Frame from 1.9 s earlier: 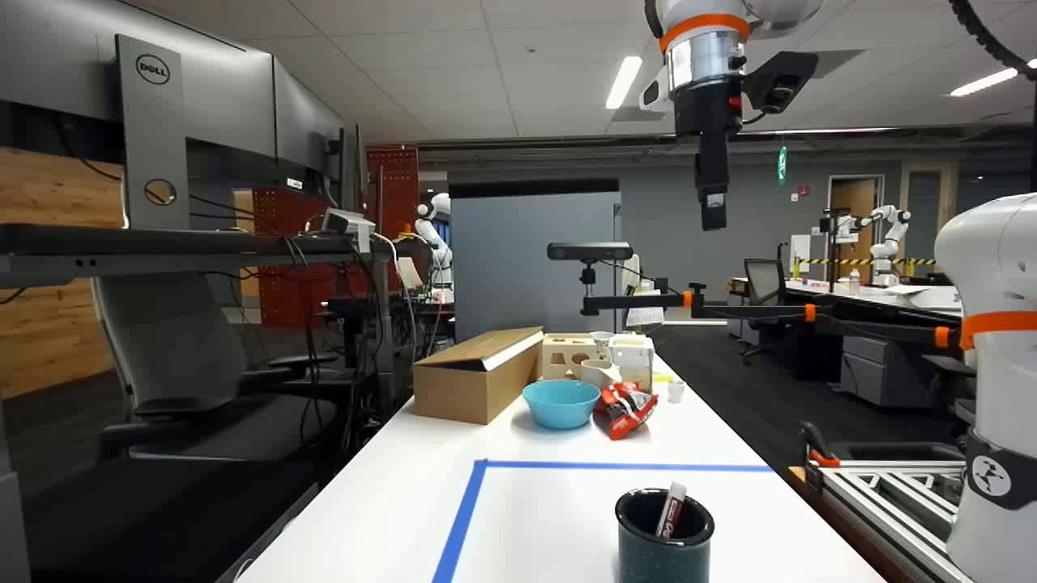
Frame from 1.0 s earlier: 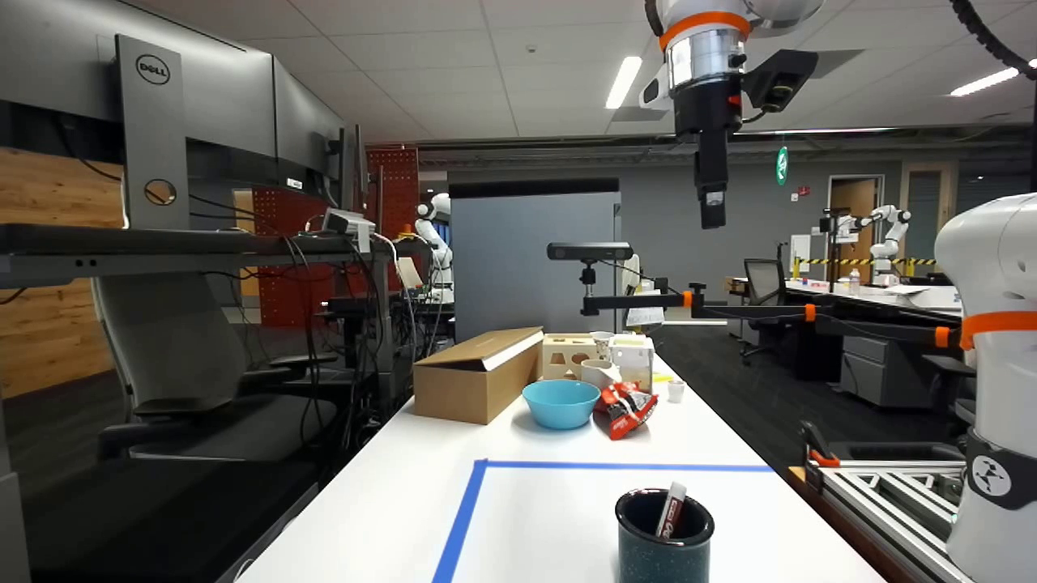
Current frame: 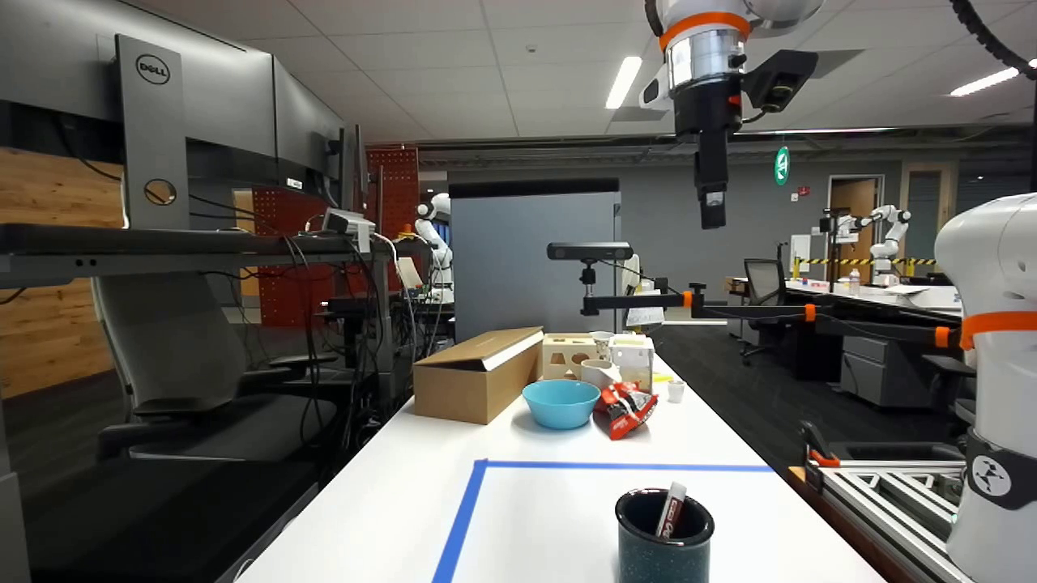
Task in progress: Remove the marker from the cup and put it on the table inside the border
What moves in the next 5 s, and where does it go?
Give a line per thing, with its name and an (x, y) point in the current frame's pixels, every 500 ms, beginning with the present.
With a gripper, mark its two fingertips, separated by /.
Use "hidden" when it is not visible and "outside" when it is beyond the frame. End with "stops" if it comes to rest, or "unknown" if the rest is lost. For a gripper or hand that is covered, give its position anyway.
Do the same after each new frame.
gripper: (710, 230)/(715, 229) (698, 263)/(709, 272) (682, 311)/(704, 333) (672, 348)/(700, 376) (657, 389)/(690, 425) (639, 405)/(671, 445) (637, 436)/(672, 480) (638, 455)/(672, 498) (648, 469)/(673, 502) (660, 483)/(682, 512) (664, 487)/(690, 520)

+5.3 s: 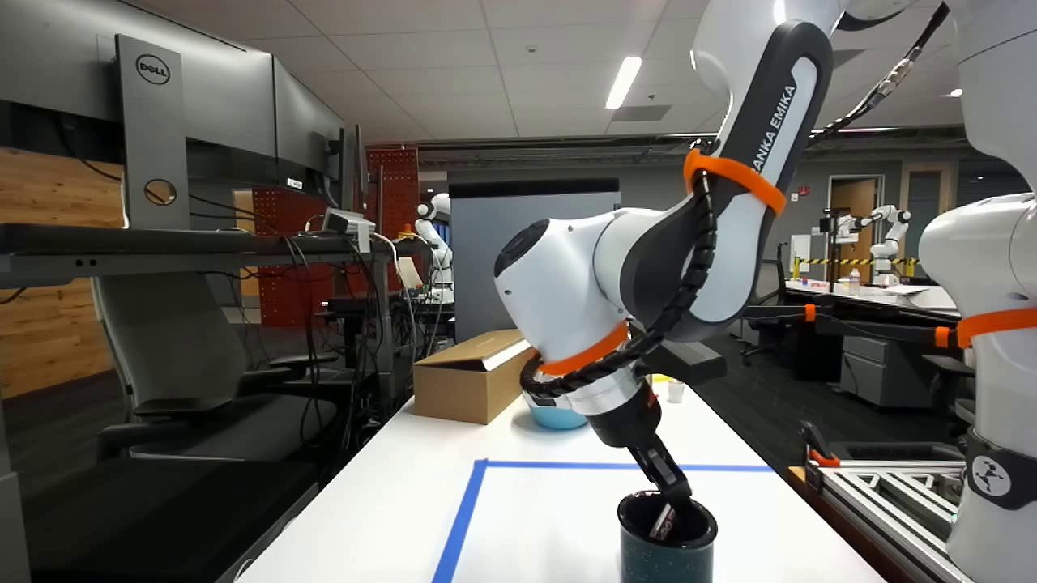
red and white Expo marker: (663, 525) (661, 520) (652, 462) (638, 465) (621, 510) (605, 556) hidden hidden hidden hidden hidden
dark teal cup: (668, 547) (657, 540) (653, 538) stops
gripper: (669, 490)/(683, 507) (674, 495)/(683, 507) (668, 451)/(676, 462) (669, 368)/(676, 377) (660, 424)/(670, 436) (629, 515)/(638, 530) (636, 576)/outside outside (626, 563)/outside (598, 537)/outside (593, 440)/(614, 495)

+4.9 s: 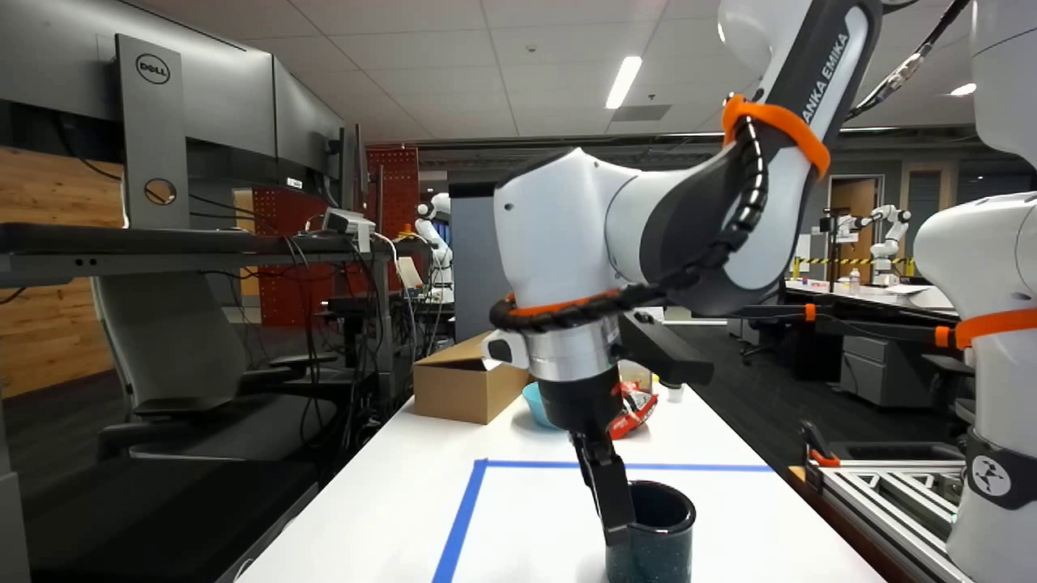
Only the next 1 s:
gripper: (590, 475)/(615, 537) (616, 375)/(630, 416) (620, 377)/(635, 418)

